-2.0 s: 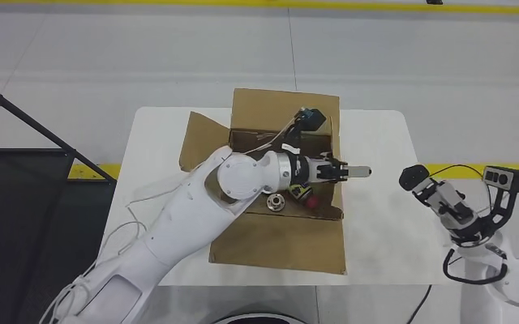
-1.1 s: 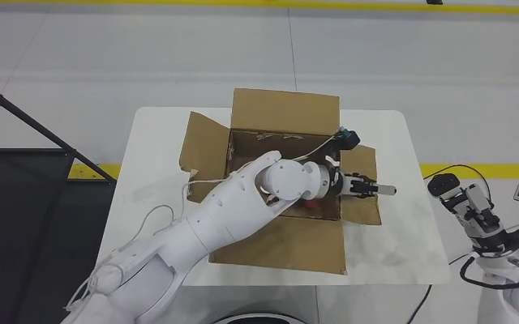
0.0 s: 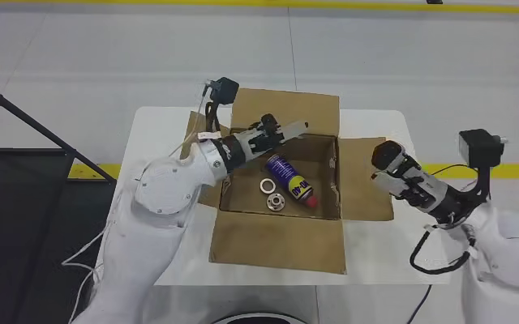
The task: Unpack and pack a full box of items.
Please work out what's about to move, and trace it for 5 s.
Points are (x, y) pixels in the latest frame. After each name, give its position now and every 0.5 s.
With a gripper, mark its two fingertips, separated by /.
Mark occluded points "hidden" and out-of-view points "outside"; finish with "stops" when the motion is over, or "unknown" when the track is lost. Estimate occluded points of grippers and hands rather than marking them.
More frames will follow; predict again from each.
blue spray can with red cap: (291, 181) (291, 181) (291, 181) (291, 181) (290, 182) (296, 180) (345, 163) (393, 146) (410, 163) (413, 176) (416, 184)
robot's left gripper: (272, 124)/(307, 125) (174, 139)/(182, 132) (158, 149)/(160, 145) (158, 149)/(160, 145) (158, 149)/(160, 145) (158, 149)/(160, 145) (158, 149)/(160, 145) (158, 149)/(160, 145) (159, 150)/(161, 146) (169, 149)/(188, 136) (181, 140)/(192, 132)
robot's right gripper: (373, 179)/(377, 147) (265, 181)/(299, 154) (258, 180)/(293, 155) (264, 183)/(302, 163) (268, 189)/(303, 170) (272, 186)/(294, 173) (265, 171)/(290, 154) (363, 135)/(399, 132) (393, 161)/(421, 167) (394, 170)/(423, 175) (400, 181)/(429, 186)

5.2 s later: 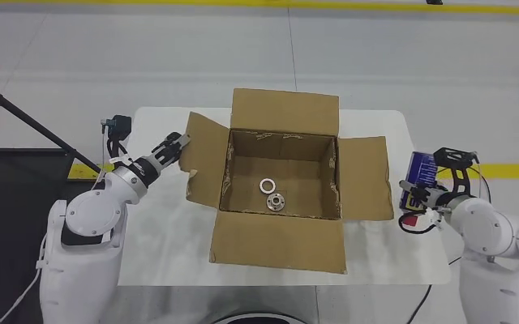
cardboard box: (281, 178) (276, 177) (270, 175) (264, 173) stops
blue spray can with red cap: (418, 187) (414, 187) (403, 187) (388, 188) (383, 190) (382, 189) (379, 188) (374, 188) (367, 187) hidden hidden
silver ring: (268, 186) (264, 185) (258, 184) (252, 182) stops
metal flange: (276, 202) (272, 201) (267, 200) (261, 198) stops
robot's left gripper: (183, 139)/(191, 133) (183, 135)/(183, 134) (169, 131)/(169, 131) (158, 141)/(171, 127) (150, 146)/(168, 126) (150, 146)/(168, 126) (150, 146)/(168, 126) (150, 146)/(168, 126) (137, 142)/(149, 122) (121, 139)/(128, 119) (121, 139)/(128, 119)
robot's right gripper: (400, 181)/(429, 187) (397, 181)/(426, 186) (384, 182)/(412, 185) (372, 184)/(398, 187) (367, 187)/(392, 190) (365, 187)/(389, 189) (367, 173)/(413, 176) (365, 146)/(423, 142) (285, 145)/(337, 120) (234, 173)/(267, 145) (243, 181)/(262, 164)

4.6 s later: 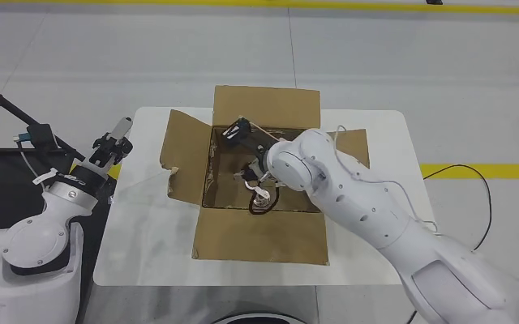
silver ring: (252, 182) (252, 182) (252, 182) (251, 181) (242, 168) (307, 162) (343, 173) (379, 185) (385, 190) (383, 193) (382, 194)
robot's right gripper: (233, 179)/(263, 152) (245, 179)/(262, 165) (249, 181)/(261, 172) (254, 179)/(255, 178) (245, 164)/(246, 164) (311, 158)/(312, 158) (413, 170)/(414, 170) (391, 186)/(391, 187) (384, 191)/(388, 192) (376, 183)/(400, 192) (371, 153)/(425, 157)

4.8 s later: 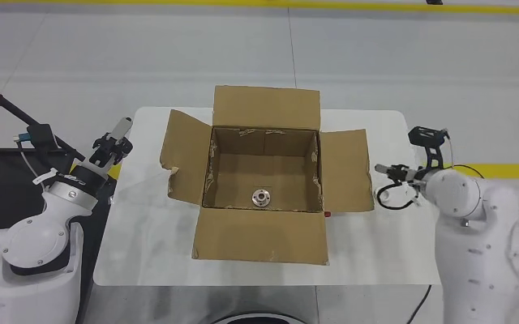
metal flange: (261, 198) (261, 198) (261, 198) (261, 198) (261, 198) (261, 198) (261, 198) (261, 198) (261, 197) (269, 189) (285, 176)
robot's right gripper: (374, 166)/(420, 175) (347, 144)/(403, 133) (307, 148)/(355, 121) (308, 148)/(355, 121) (261, 171)/(298, 131) (247, 183)/(272, 151) (254, 199)/(268, 179) (255, 203)/(266, 186) (256, 201)/(262, 192) (255, 192)/(260, 185) (253, 184)/(258, 176)

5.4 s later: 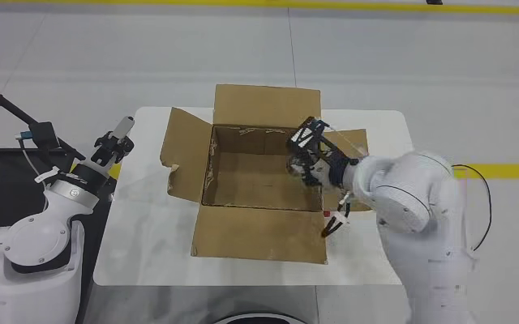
metal flange: (297, 166) (397, 176) (394, 208) (388, 213) stops
robot's right gripper: (292, 165)/(300, 157) (392, 173)/(403, 171) (391, 205)/(400, 204) (384, 210)/(392, 209) (373, 206)/(408, 203) (376, 178)/(422, 172) (372, 181)/(398, 170) (351, 183)/(376, 175) (334, 183)/(358, 173) (325, 184)/(349, 173) (358, 176)/(395, 169)

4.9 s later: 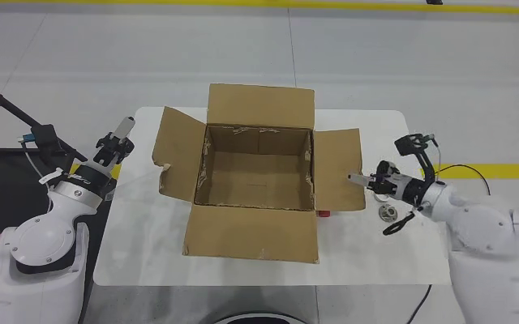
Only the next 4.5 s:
metal flange: (388, 213) (388, 213) (388, 213) (388, 213) (388, 210) (378, 192) (314, 164) (267, 171) hidden hidden
robot's right gripper: (348, 176)/(380, 168) (384, 189)/(432, 186) (383, 205)/(409, 202) (380, 209)/(399, 207) (381, 211)/(395, 210) (390, 184)/(398, 183) (331, 142)/(339, 137) (248, 174)/(254, 168) (244, 176)/(248, 171) (235, 185)/(261, 158)

